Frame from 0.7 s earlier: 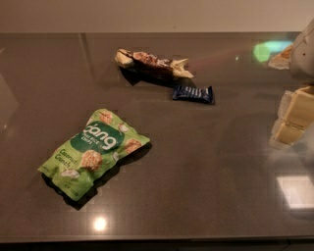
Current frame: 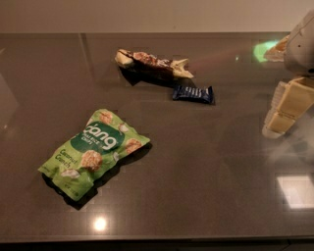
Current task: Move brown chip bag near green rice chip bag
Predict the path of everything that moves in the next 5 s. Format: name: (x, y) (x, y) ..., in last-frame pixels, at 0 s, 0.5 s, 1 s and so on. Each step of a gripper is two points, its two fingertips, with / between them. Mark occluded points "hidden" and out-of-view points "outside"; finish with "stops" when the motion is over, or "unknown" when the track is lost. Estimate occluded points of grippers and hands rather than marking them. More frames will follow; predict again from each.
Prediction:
brown chip bag: (153, 66) (153, 66) (153, 66) (153, 66) (153, 66) (153, 66) (152, 64) (151, 63) (146, 71) (138, 82) (132, 93)
robot gripper: (268, 135)/(265, 56) (245, 112)/(246, 42) (220, 96)/(226, 34) (193, 94)/(203, 40) (175, 91)/(188, 46) (165, 87)/(178, 51) (164, 79)/(172, 57) (165, 71)/(168, 60) (162, 71)/(165, 61) (157, 77)/(161, 65) (151, 90)/(154, 77)

